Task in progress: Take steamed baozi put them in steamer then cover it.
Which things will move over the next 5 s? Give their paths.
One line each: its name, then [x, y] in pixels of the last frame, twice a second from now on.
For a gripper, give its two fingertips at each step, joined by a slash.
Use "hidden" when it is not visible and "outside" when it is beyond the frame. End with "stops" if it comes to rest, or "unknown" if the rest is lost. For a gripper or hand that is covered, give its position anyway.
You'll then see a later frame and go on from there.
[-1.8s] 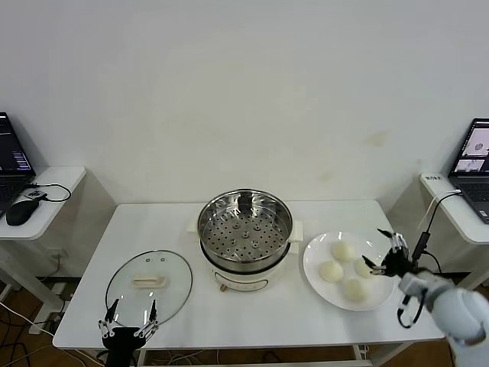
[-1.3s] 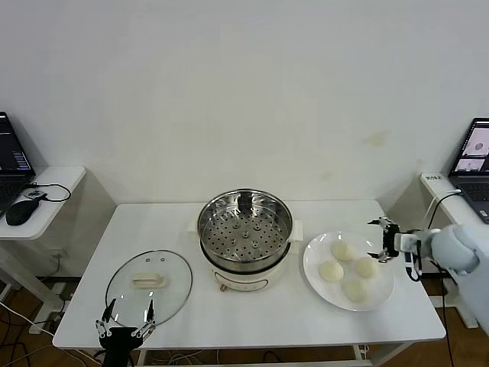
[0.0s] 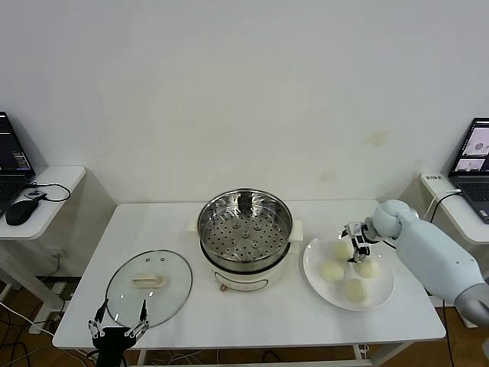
white steamed bun: [343, 251] [344, 244] [345, 237] [331, 212] [285, 186] [249, 199] [243, 206] [238, 211] stops
robot's left gripper: [107, 300]/[143, 300] [107, 300]/[143, 300] [107, 299]/[144, 300] [110, 294]/[146, 294] [107, 289]/[144, 290] [108, 288]/[144, 289] [108, 289]/[144, 290] [106, 290]/[143, 289] [106, 286]/[143, 286] stops
robot's right gripper: [342, 241]/[348, 263] [343, 245]/[347, 261] [344, 234]/[348, 251] [328, 195]/[332, 213] [268, 179]/[276, 197] [243, 197]/[257, 211] [236, 205]/[252, 215] [230, 203]/[253, 215] [247, 183]/[267, 204] [310, 197]/[323, 225] [345, 232]/[355, 261]

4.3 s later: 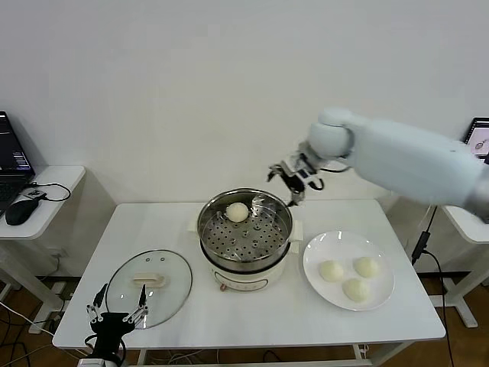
white steamed bun: [331, 271] [331, 271] [331, 271] [331, 271] [331, 271] [332, 268] [321, 257] [289, 237] [257, 217] [234, 217] [220, 228]
robot's right gripper: [282, 186]/[296, 212] [339, 219]/[349, 247] [347, 247]/[356, 275] [337, 258]/[345, 284] [330, 262]/[336, 285] [332, 262]/[336, 279] [339, 244]/[343, 262] [314, 203]/[317, 223] [257, 197]/[260, 216] [228, 212]/[231, 231] [220, 219]/[223, 239]

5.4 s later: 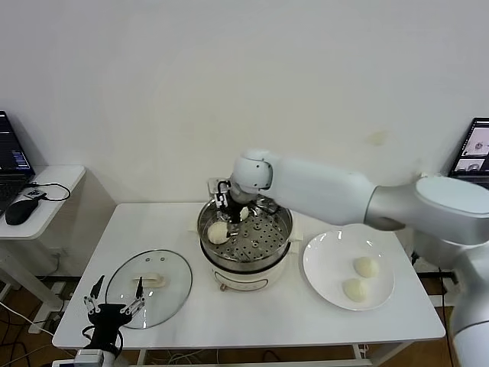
white steamed bun: [355, 289] [355, 289] [355, 289] [355, 289] [355, 289] [356, 288] [356, 282] [344, 246] [308, 205] [261, 216] [256, 228]
robot's right gripper: [225, 210]/[230, 237] [279, 203]/[290, 230] [343, 237]/[357, 266] [360, 268]/[373, 298] [361, 276]/[372, 304] [356, 281]/[363, 304] [357, 277]/[362, 294] [350, 235]/[354, 253] [304, 194]/[309, 212] [258, 211]/[267, 227] [240, 230]/[254, 242]

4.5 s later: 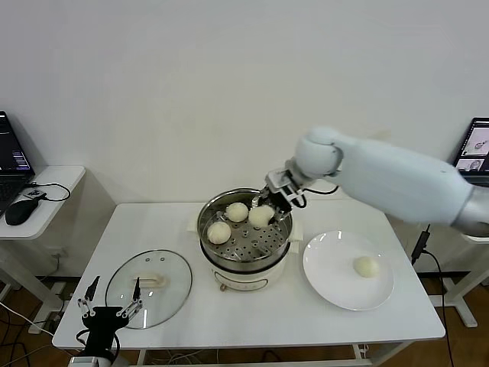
white steamed bun: [261, 216] [256, 228] [250, 240] [247, 247] stops
white steamed bun: [367, 267] [367, 267] [367, 267] [367, 267] [367, 267] [367, 267] [367, 267] [366, 267] [366, 264] [356, 245] [329, 204]
robot's right gripper: [258, 211]/[267, 227] [240, 230]/[254, 242] [239, 242]/[257, 252] [236, 226]/[261, 243] [279, 198]/[294, 224] [346, 220]/[354, 248] [373, 246]/[379, 273] [366, 253]/[371, 279] [365, 258]/[367, 277] [364, 243]/[367, 261] [327, 196]/[329, 216]

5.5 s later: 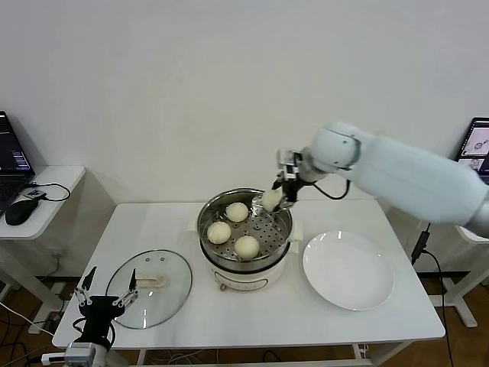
white steamed bun: [273, 200] [261, 213] [261, 220] stops
robot's left gripper: [94, 267]/[133, 269] [94, 267]/[132, 268] [94, 267]/[132, 269] [94, 267]/[132, 268] [93, 270]/[131, 271] [91, 273]/[129, 275] [91, 278]/[115, 292] [123, 278]/[133, 295] [137, 270]/[143, 287] [143, 257]/[147, 275] [145, 254]/[148, 267]
robot's right gripper: [274, 193]/[274, 213] [261, 206]/[262, 225] [263, 213]/[264, 233] [267, 198]/[265, 225] [269, 180]/[255, 206] [317, 180]/[290, 198] [392, 222]/[359, 227] [425, 249]/[389, 249] [438, 261]/[401, 259] [437, 268]/[400, 266] [433, 270]/[396, 269]

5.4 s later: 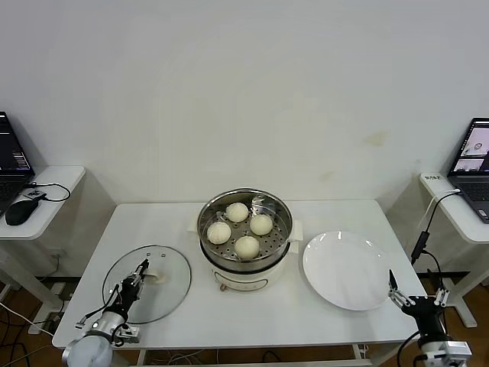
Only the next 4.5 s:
glass lid with cream handle: [147, 284] [129, 274] [124, 255] [150, 228] [187, 221] [211, 222] [235, 223] [244, 224] stops
robot's left gripper: [147, 259]/[148, 263] [132, 254]/[132, 255] [112, 229]/[113, 230] [137, 201]/[139, 203] [187, 190]/[188, 192] [222, 187]/[222, 189] [238, 192]/[238, 194] [245, 196]/[245, 198] [246, 197]/[246, 199] [244, 194]/[245, 207]
robot's right gripper: [430, 271]/[394, 270] [425, 270]/[389, 270] [412, 271]/[377, 272] [392, 274]/[358, 276] [378, 277]/[345, 280] [373, 283]/[341, 286] [371, 284]/[339, 287] [369, 285]/[338, 288] stops

